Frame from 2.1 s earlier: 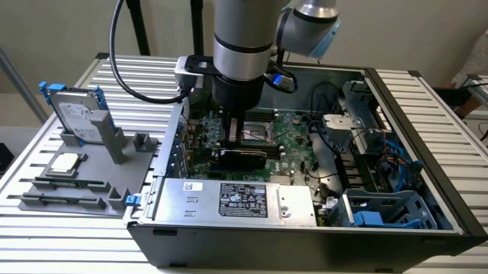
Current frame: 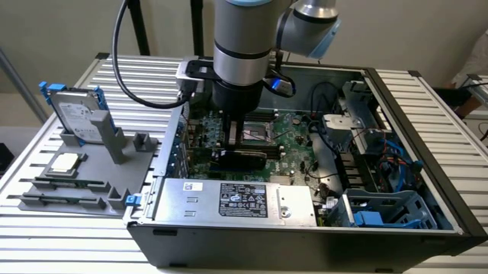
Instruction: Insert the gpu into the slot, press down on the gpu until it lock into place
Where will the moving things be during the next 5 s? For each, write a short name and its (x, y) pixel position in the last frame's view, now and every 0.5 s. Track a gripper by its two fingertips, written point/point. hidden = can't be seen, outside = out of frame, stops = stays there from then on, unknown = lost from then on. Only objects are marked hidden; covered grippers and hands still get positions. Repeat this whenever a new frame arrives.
gripper: (229, 147)/(229, 148) (229, 148)/(229, 149) (229, 149)/(229, 149) (230, 144)/(230, 144) (230, 139)/(230, 140) (226, 139)/(226, 140) (221, 140)/(221, 140) (216, 140)/(216, 140) (211, 140)/(211, 140) (205, 140)/(205, 141) (200, 140)/(200, 141)

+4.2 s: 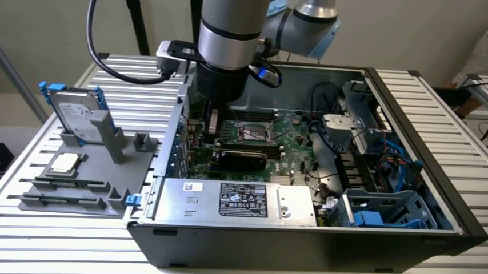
gripper: (209, 140)/(209, 140) (203, 140)/(203, 141) (199, 140)/(199, 140) (195, 140)/(195, 140) (195, 140)/(195, 140) (194, 140)/(194, 140) (193, 140)/(193, 140) stops

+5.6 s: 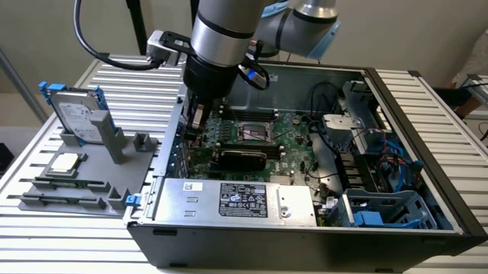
gripper: (190, 137)/(190, 137) (189, 136)/(189, 136) (189, 135)/(189, 136) (189, 136)/(189, 136) (188, 136)/(188, 136) (188, 135)/(188, 136) (191, 133)/(191, 134) (195, 133)/(195, 133) (201, 133)/(201, 133) (210, 134)/(210, 135) (220, 135)/(220, 136)

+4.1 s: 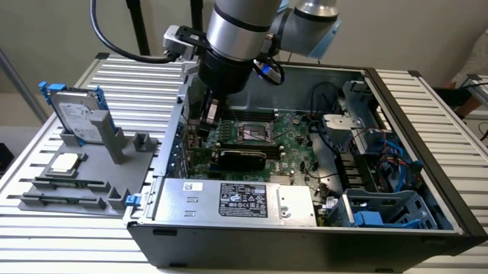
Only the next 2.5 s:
gripper: (203, 133)/(203, 134) (212, 135)/(212, 135) (222, 136)/(222, 136) (232, 136)/(232, 137) (237, 136)/(237, 137) (237, 136)/(237, 137)

